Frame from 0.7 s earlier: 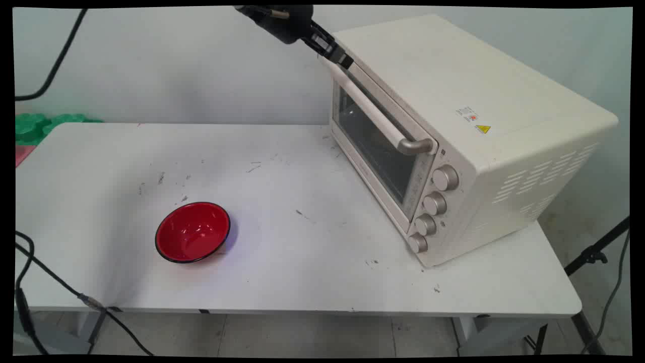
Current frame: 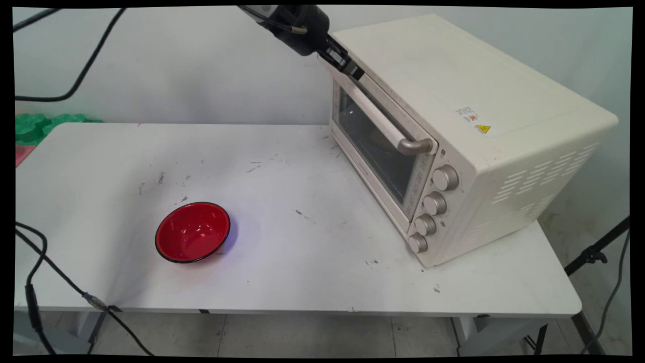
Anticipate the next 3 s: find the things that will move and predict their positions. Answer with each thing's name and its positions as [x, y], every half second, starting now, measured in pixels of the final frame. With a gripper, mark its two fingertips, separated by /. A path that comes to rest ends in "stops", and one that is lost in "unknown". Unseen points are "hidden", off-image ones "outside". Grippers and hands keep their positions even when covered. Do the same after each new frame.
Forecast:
oven door with handle: [376, 138] [376, 138] [373, 139] [369, 140] [361, 144] [349, 151] [338, 159]
black robot gripper: [362, 77]/[358, 73] [367, 85]/[363, 80] [363, 93]/[359, 88] [358, 101]/[354, 96] [343, 112]/[339, 107] [320, 127]/[316, 122] [300, 140]/[296, 135]

